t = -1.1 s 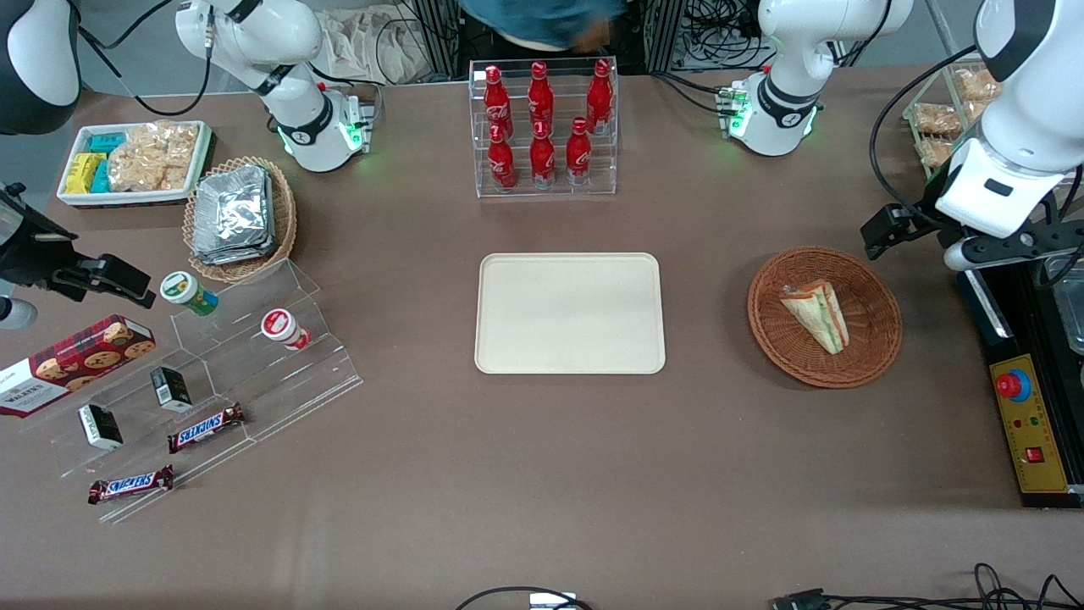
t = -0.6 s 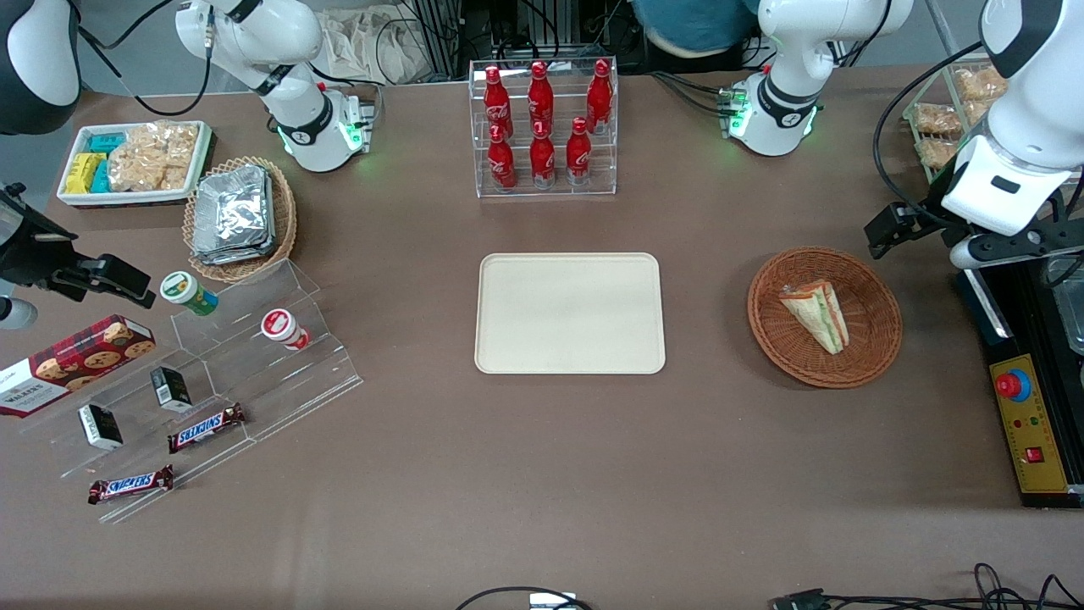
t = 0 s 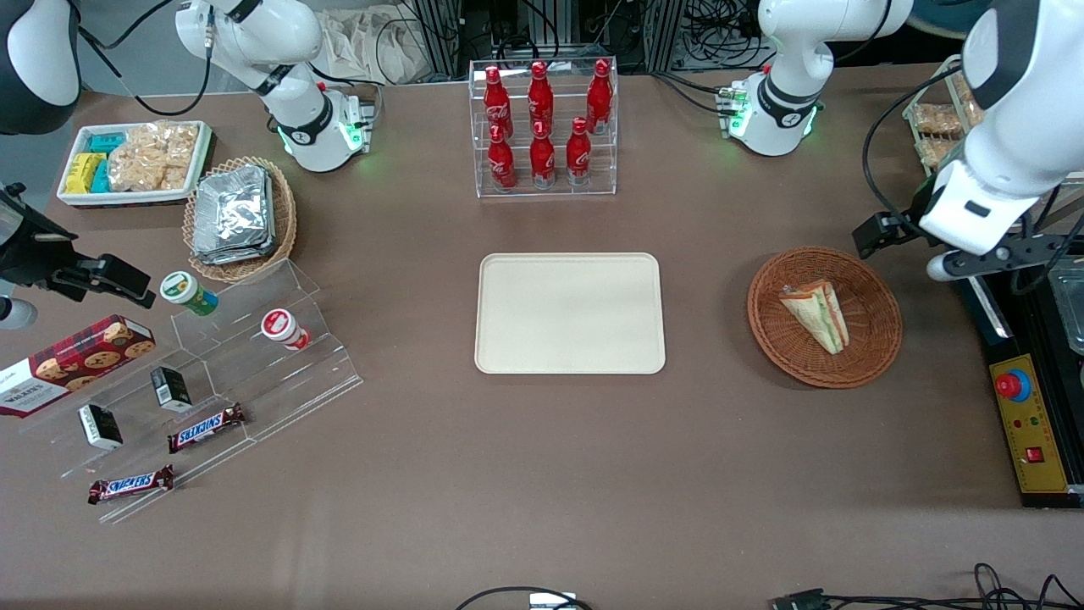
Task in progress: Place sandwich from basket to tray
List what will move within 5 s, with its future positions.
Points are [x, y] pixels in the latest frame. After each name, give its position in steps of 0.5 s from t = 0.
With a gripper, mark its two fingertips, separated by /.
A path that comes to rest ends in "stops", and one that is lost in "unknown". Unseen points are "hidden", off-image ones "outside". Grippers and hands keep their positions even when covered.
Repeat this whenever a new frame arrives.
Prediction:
wrapped triangular sandwich: [818, 313] [818, 313] [818, 313] [818, 313] [818, 313] [818, 313] [818, 313] [839, 298] [893, 258] [809, 248] [676, 270]
gripper: [863, 253]/[926, 241] [851, 283]/[901, 268] [837, 307]/[881, 290] [821, 323]/[860, 305] [803, 326]/[841, 305] [800, 326]/[838, 305] [797, 317]/[830, 298] [811, 301]/[825, 293] [884, 249]/[896, 245] [815, 230]/[826, 229] [649, 212]/[662, 212]

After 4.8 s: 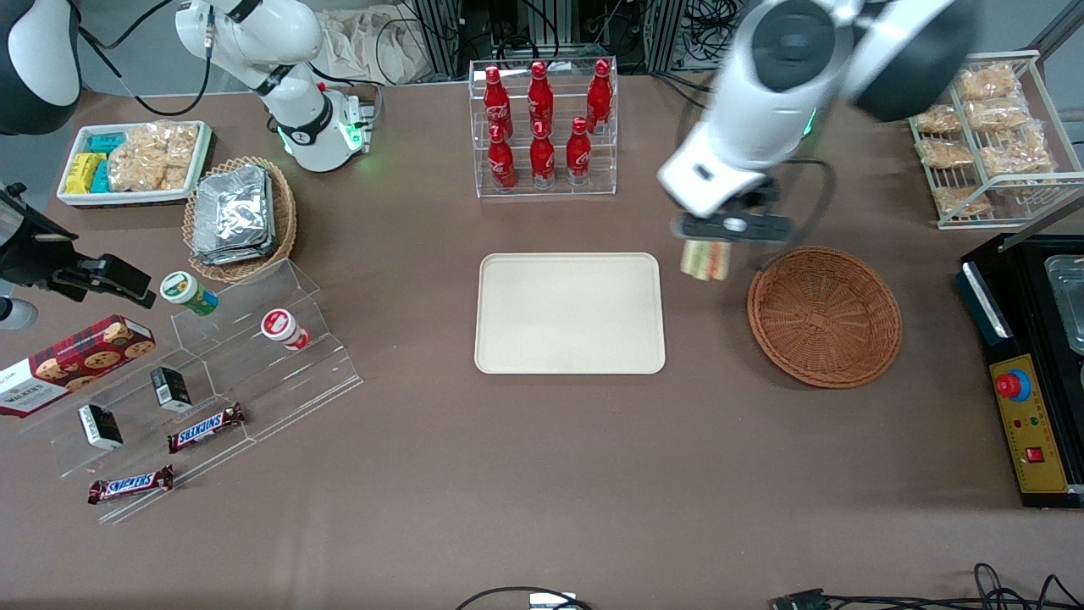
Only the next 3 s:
wrapped triangular sandwich: [706, 254] [640, 289] [632, 307] stops
gripper: [703, 213]/[714, 213] [628, 249]/[640, 250] [623, 285]/[633, 285] [621, 297]/[637, 296] [615, 298]/[660, 293] [662, 260]/[718, 249] [840, 254]/[905, 246]

